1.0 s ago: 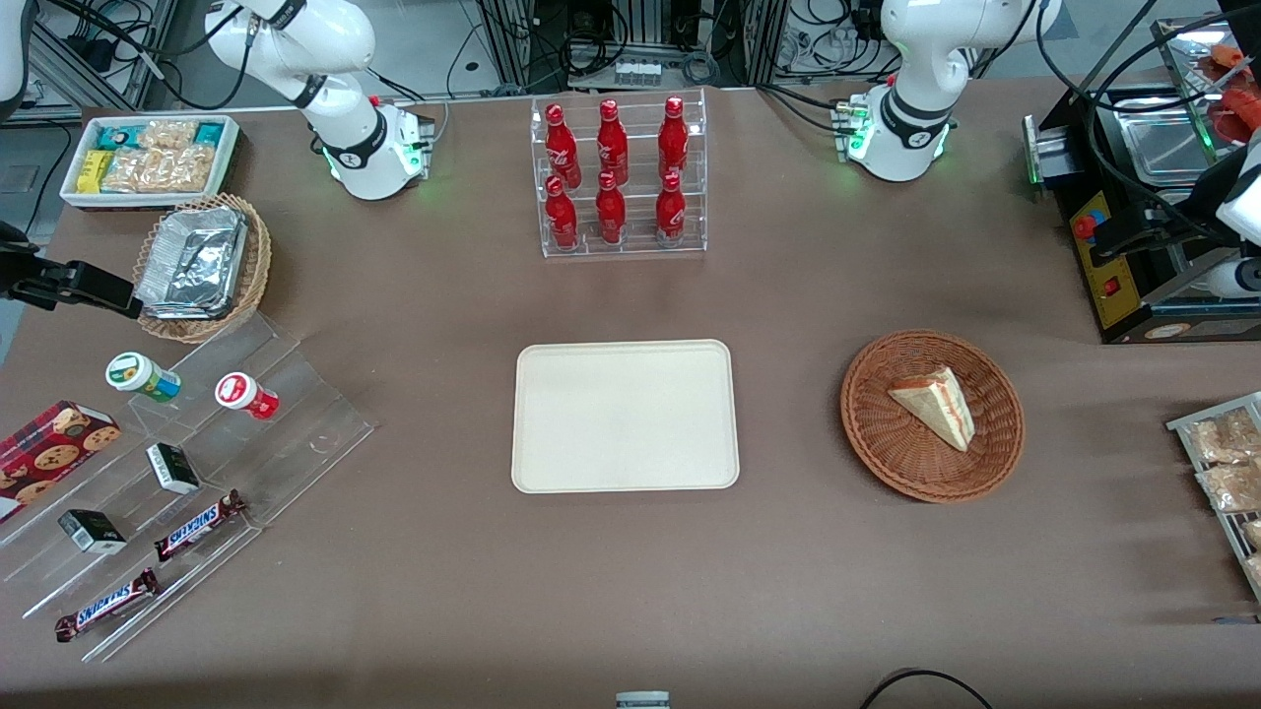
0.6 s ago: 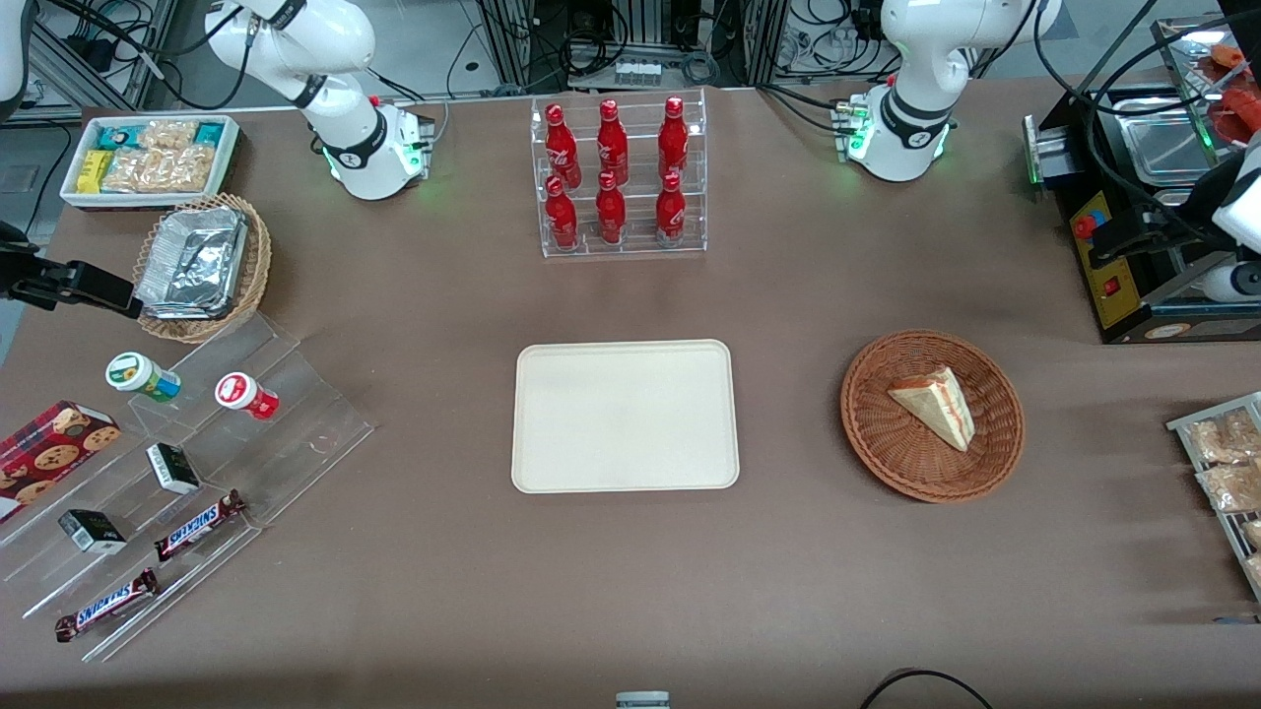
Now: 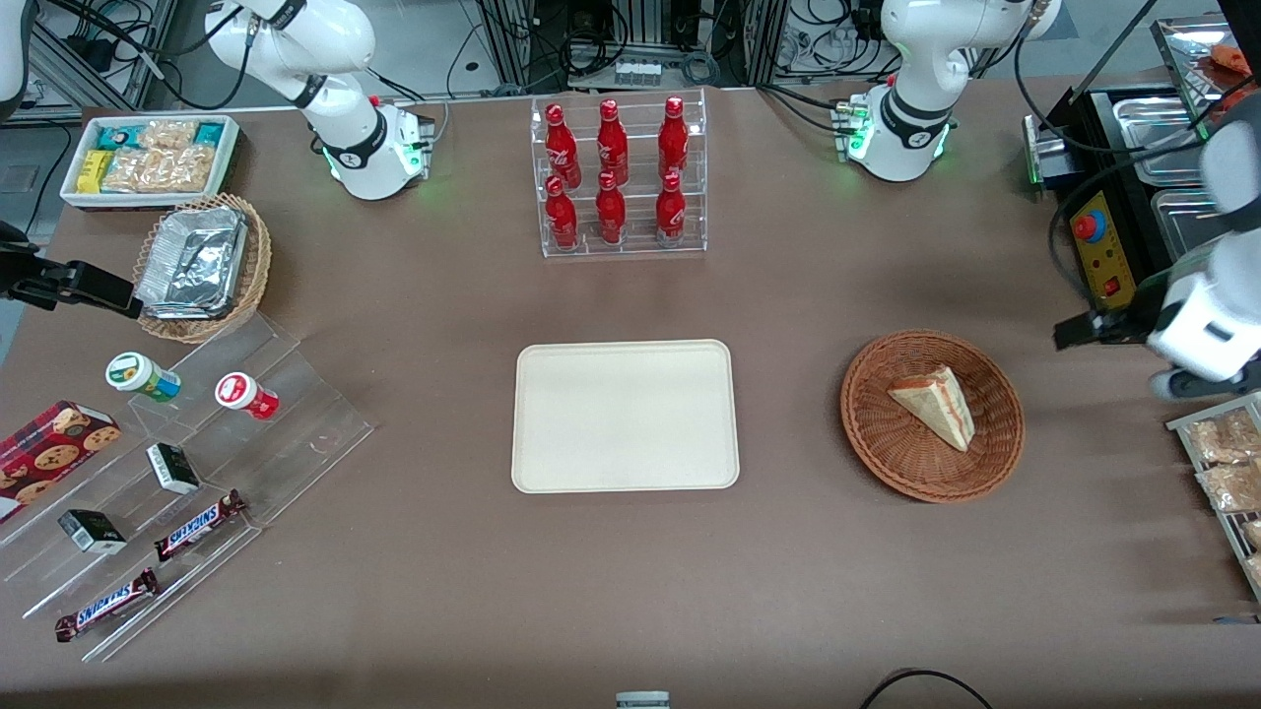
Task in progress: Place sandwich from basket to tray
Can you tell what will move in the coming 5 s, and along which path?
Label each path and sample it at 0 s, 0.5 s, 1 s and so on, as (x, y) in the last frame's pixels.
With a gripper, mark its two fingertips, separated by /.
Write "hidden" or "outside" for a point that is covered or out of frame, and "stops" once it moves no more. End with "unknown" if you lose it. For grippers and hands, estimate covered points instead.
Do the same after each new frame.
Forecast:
triangular sandwich: (938, 406) (938, 406) (938, 406) (938, 406) (938, 406) (937, 404) (891, 391) (775, 387) (688, 392) (635, 409) (627, 414)
gripper: (1061, 340)/(1133, 328) (990, 386)/(1041, 357) (952, 394)/(992, 361) (928, 399)/(964, 367) (922, 401)/(950, 376) (927, 396)/(939, 386) (895, 360)/(911, 352) (760, 345)/(777, 340) (653, 347)/(669, 347) (627, 379)/(643, 379) (621, 391)/(632, 390)

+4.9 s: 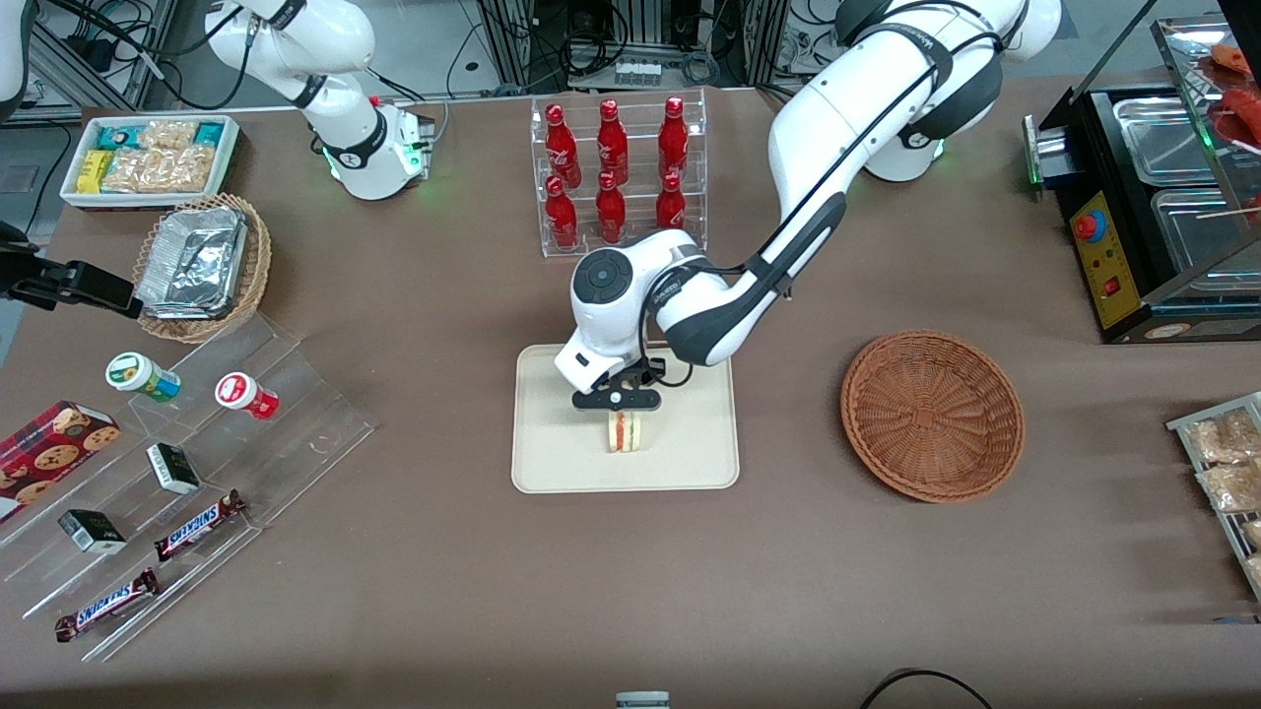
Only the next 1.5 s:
gripper: (619, 390)/(634, 390) (614, 396)/(645, 395) (635, 389)/(692, 378) (779, 331)/(844, 304)

